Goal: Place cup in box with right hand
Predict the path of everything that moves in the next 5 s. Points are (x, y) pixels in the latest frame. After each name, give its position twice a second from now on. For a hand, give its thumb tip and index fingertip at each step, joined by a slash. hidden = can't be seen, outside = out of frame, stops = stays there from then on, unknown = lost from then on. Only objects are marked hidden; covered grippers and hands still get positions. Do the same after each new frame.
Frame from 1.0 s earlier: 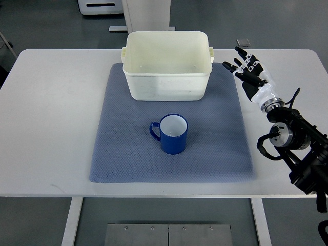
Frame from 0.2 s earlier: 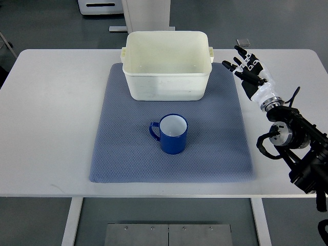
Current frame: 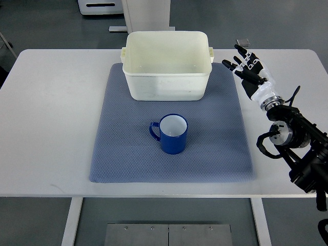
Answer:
five-fingered robot hand: (222, 61)/(235, 46) (223, 60)/(236, 44) (223, 57)/(236, 41) (198, 76)/(203, 49) (173, 95)/(170, 57) (158, 112)/(150, 69) (161, 125)/(154, 84) (166, 134)/(159, 94) (168, 138)/(162, 100) stops

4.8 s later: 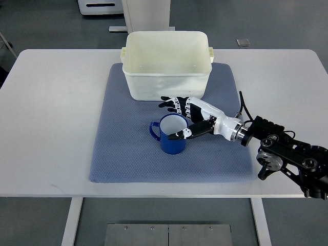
blue mug: (172, 134) (172, 134) (172, 134) (172, 133) (175, 124) (185, 86) (183, 44) (180, 37) (181, 45) (180, 59) (179, 73)
five-fingered robot hand: (168, 137)/(161, 98) (169, 141)/(163, 102) (170, 143)/(165, 105) (169, 143)/(167, 109) (172, 134)/(172, 104) (182, 98)/(183, 64) (177, 53)/(183, 20) (170, 42)/(182, 16) (171, 50)/(184, 25) (172, 58)/(182, 31) (175, 56)/(181, 26)

